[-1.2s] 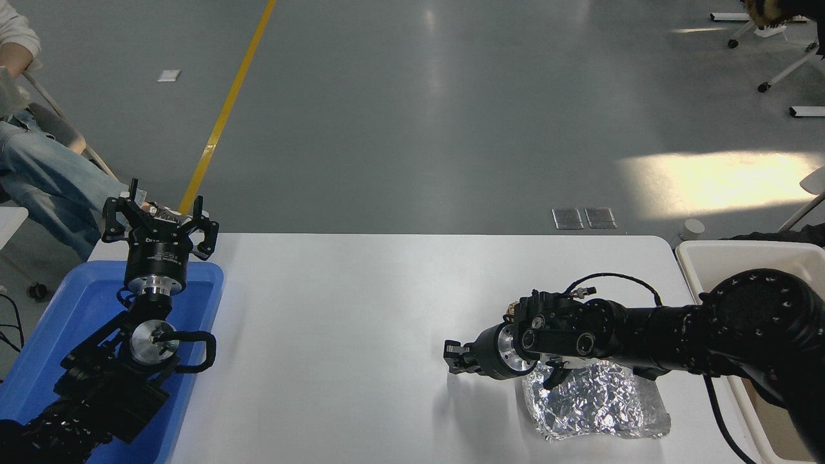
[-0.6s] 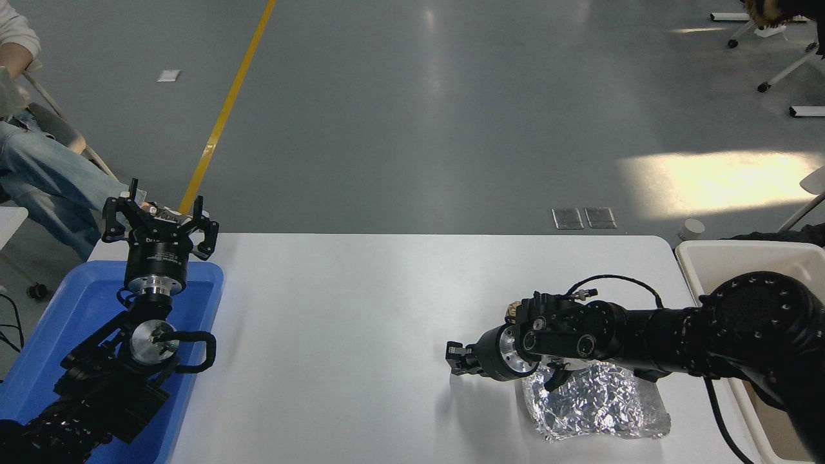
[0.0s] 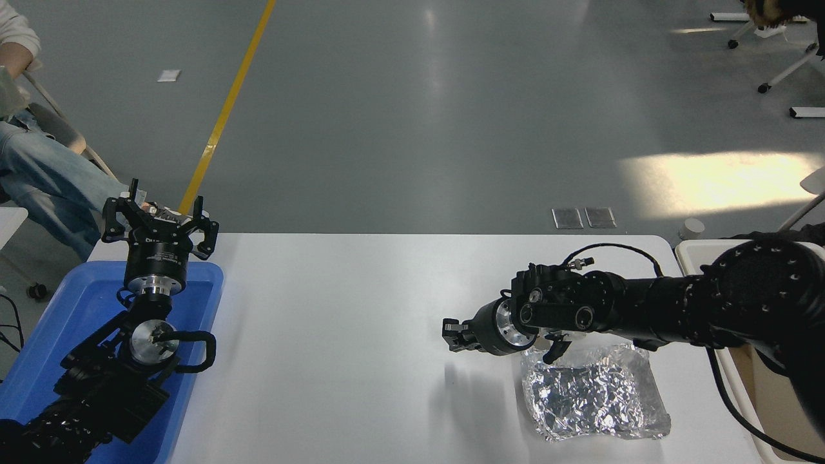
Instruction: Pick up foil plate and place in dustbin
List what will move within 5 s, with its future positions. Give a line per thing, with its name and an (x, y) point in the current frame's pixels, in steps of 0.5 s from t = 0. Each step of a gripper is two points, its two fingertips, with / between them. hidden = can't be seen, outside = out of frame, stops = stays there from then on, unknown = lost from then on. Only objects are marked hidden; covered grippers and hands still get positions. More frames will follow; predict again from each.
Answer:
aluminium foil tray: (594, 392) (594, 392) (594, 392) (594, 392) (594, 392) (594, 392) (594, 392) (594, 392) (594, 392) (596, 386) (621, 353)
robot's right gripper: (452, 344)/(459, 345) (454, 288)/(507, 292) (544, 223)/(609, 221) (685, 212)/(765, 201) (730, 237)/(813, 229) (707, 285)/(782, 278) (677, 338)/(740, 335) (647, 371)/(702, 371) (644, 388)/(666, 389) (648, 384)/(648, 384) (665, 362)/(665, 362)

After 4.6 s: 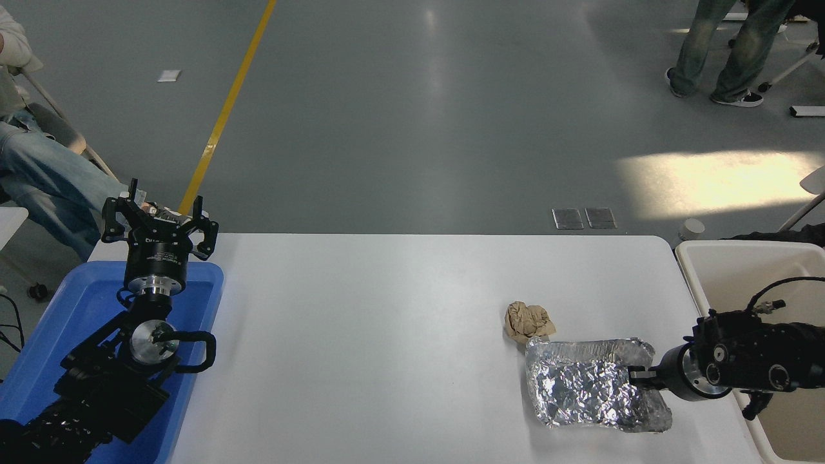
aluminium foil tray: (597, 384) (626, 346) (646, 285) (671, 244) (745, 224) (809, 237) (820, 267) (807, 304) (774, 364) hidden hidden
robot's right gripper: (647, 383)/(647, 383) (680, 350)/(680, 350) (713, 272)/(713, 272) (741, 228)/(741, 228) (807, 213)/(807, 213) outside outside outside outside (793, 315)/outside (715, 267)/(772, 295)

